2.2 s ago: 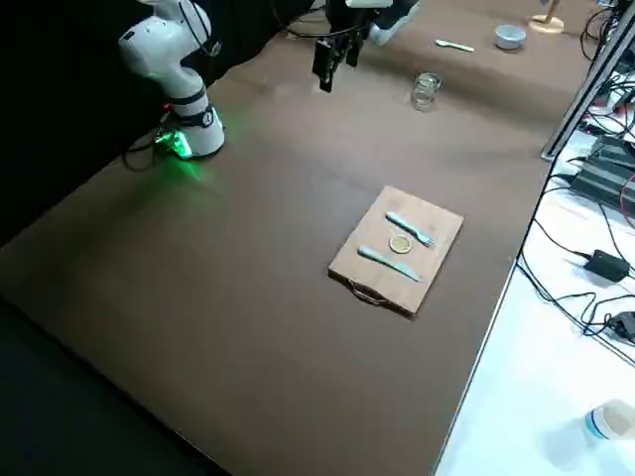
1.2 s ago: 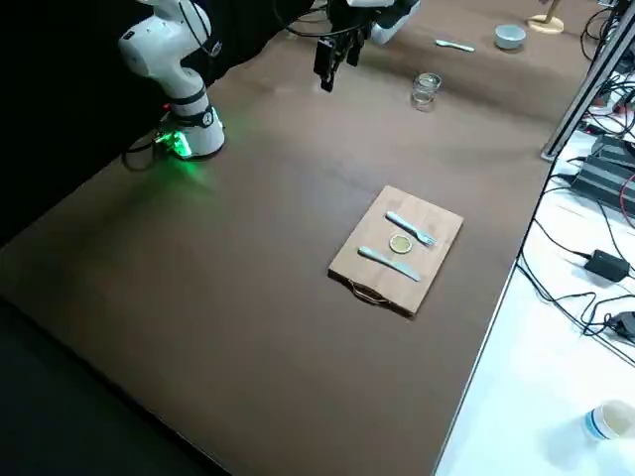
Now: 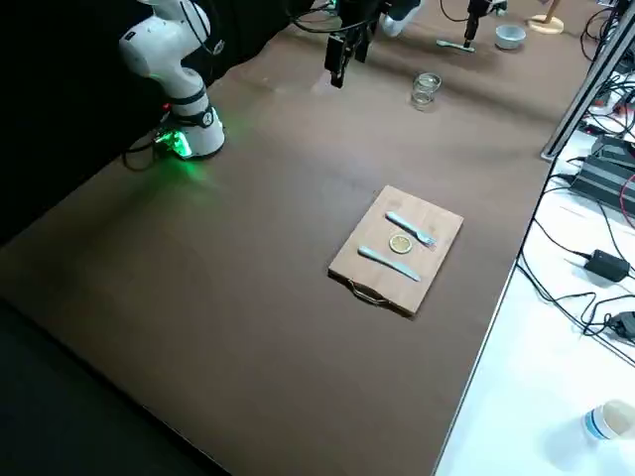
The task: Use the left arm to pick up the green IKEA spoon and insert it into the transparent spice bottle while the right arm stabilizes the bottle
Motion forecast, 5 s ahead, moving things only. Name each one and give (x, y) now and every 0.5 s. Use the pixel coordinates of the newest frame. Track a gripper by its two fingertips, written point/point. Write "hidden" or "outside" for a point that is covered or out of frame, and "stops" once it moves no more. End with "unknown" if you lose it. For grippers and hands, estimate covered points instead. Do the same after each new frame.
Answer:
green plastic spoon: (455, 46) (455, 46) (461, 42) (467, 39) (472, 36) (478, 29) (481, 23) (483, 18) (484, 14) (485, 18) (485, 22)
left gripper: (337, 86)/(360, 61) (337, 86)/(360, 61) (337, 86)/(360, 61) (337, 86)/(360, 61) (337, 85)/(360, 60) (339, 85)/(362, 60) (355, 87)/(373, 68) (375, 90)/(388, 77) (393, 92)/(401, 85) (399, 94)/(411, 87) (404, 95)/(419, 89)
right gripper: (466, 48)/(471, 39) (461, 52)/(466, 43) (466, 48)/(470, 41) (472, 44)/(474, 38) (477, 40)/(479, 36) (484, 34)/(486, 30) (487, 29)/(489, 25) (489, 23)/(491, 20) (490, 19)/(492, 16) (490, 24)/(493, 21) (489, 26)/(493, 23)

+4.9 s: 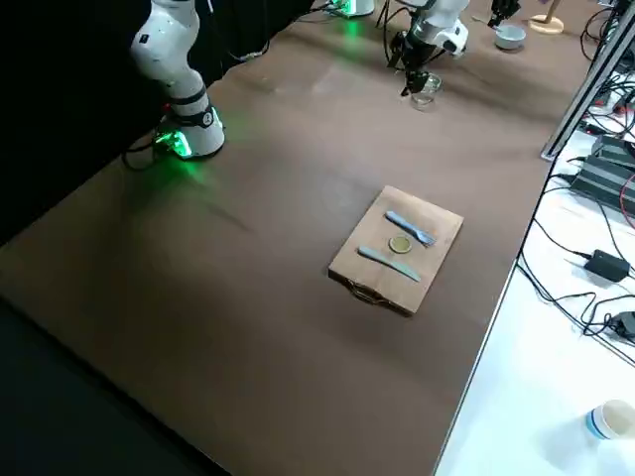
green plastic spoon: (486, 22) (483, 24) (479, 26) (474, 30) (463, 38) (452, 45) (443, 51) (435, 54) (431, 58) (430, 64) (429, 69)
left gripper: (404, 95)/(418, 89) (404, 93)/(422, 90) (405, 91)/(426, 91) (406, 91)/(430, 92) (408, 93)/(432, 95) stops
right gripper: (490, 27)/(494, 24) (486, 23)/(490, 22) (483, 20)/(487, 20) (477, 20)/(481, 21) (466, 25)/(470, 26) (455, 30)/(460, 31) (445, 35)/(450, 37) (437, 40)/(442, 41) (432, 43)/(437, 46) (430, 44)/(437, 49) (428, 46)/(437, 53)

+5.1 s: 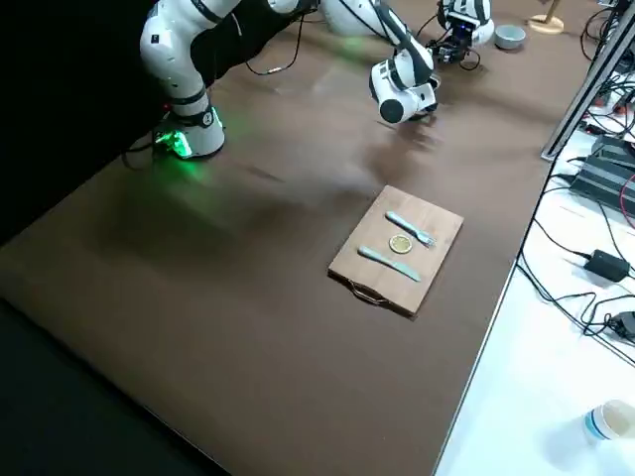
left gripper: (413, 93)/(435, 97) (413, 93)/(435, 97) (413, 93)/(435, 97) (411, 94)/(437, 99) (413, 98)/(442, 103) (420, 103)/(448, 109) (426, 109)/(455, 115) (440, 129)/(460, 127) (451, 144)/(461, 133) (443, 115)/(453, 111) (406, 100)/(422, 85)
right gripper: (428, 47)/(437, 54) (440, 35)/(458, 46) (458, 15)/(479, 33) outside outside outside outside outside outside outside outside

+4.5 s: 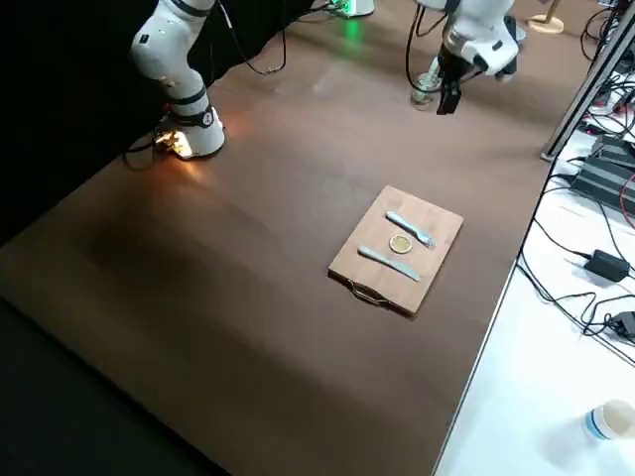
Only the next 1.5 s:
left gripper: (443, 113)/(452, 109) (404, 99)/(420, 83) (369, 88)/(391, 61) (357, 90)/(380, 65)

